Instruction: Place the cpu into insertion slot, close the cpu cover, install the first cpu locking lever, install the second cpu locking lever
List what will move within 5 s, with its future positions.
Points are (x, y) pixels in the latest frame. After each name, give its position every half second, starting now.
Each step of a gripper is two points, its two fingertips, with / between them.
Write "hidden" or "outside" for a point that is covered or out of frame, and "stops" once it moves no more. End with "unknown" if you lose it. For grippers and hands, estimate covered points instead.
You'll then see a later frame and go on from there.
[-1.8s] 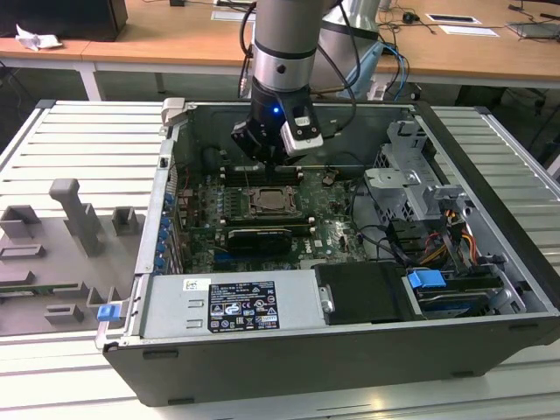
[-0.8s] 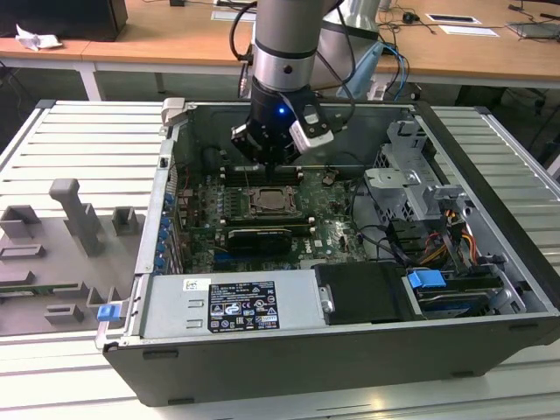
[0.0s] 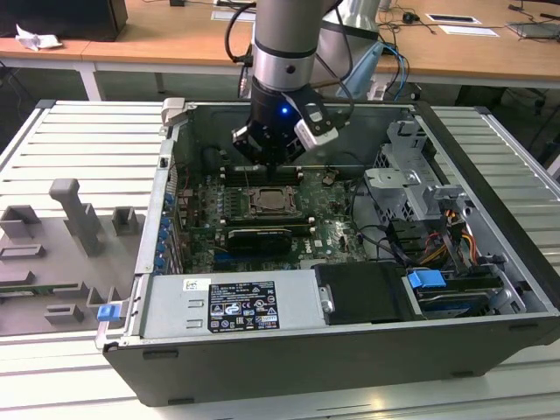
gripper: (270, 182)/(270, 182) (270, 181)/(269, 181) (266, 180)/(265, 180) (265, 180)/(264, 180) (264, 180)/(263, 180) (262, 179)/(262, 179) (261, 177)/(260, 177) (236, 175)/(236, 175) (234, 175)/(234, 175) (234, 170)/(233, 170) (234, 168)/(233, 168)

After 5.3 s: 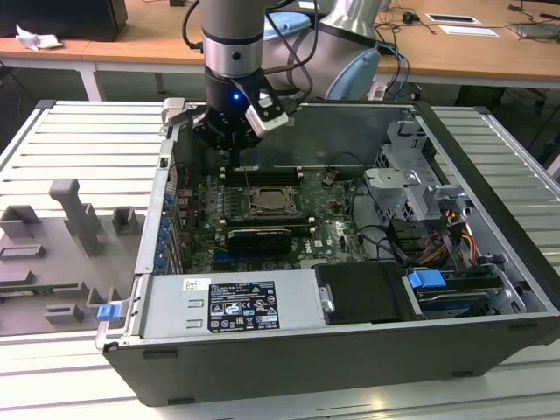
metal cpu locking lever: (246, 173) (246, 173) (247, 172) (247, 172) (248, 172) (252, 173) (263, 178) (267, 179) stops
gripper: (235, 168)/(235, 168) (238, 168)/(237, 168) (240, 168)/(239, 168) (242, 168)/(242, 168) (244, 168)/(244, 168) (246, 168)/(246, 168) (248, 167)/(248, 168) (250, 167)/(249, 167) (251, 167)/(251, 167) stops

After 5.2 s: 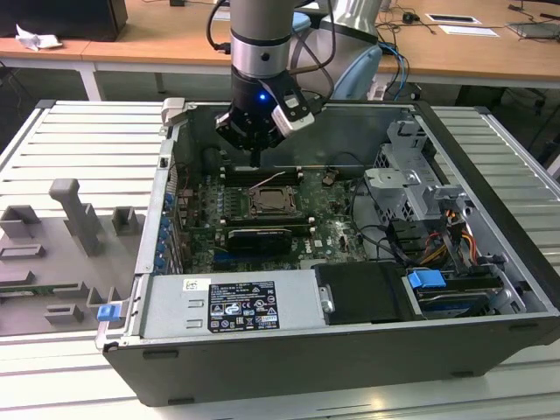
gripper: (255, 167)/(255, 167) (256, 167)/(256, 167) (263, 167)/(262, 167) (265, 169)/(264, 169) (266, 171)/(266, 171) (267, 174)/(266, 174) (268, 177)/(268, 177) (268, 176)/(268, 176) (270, 177)/(270, 177) (273, 178)/(273, 178) (275, 181)/(274, 181)

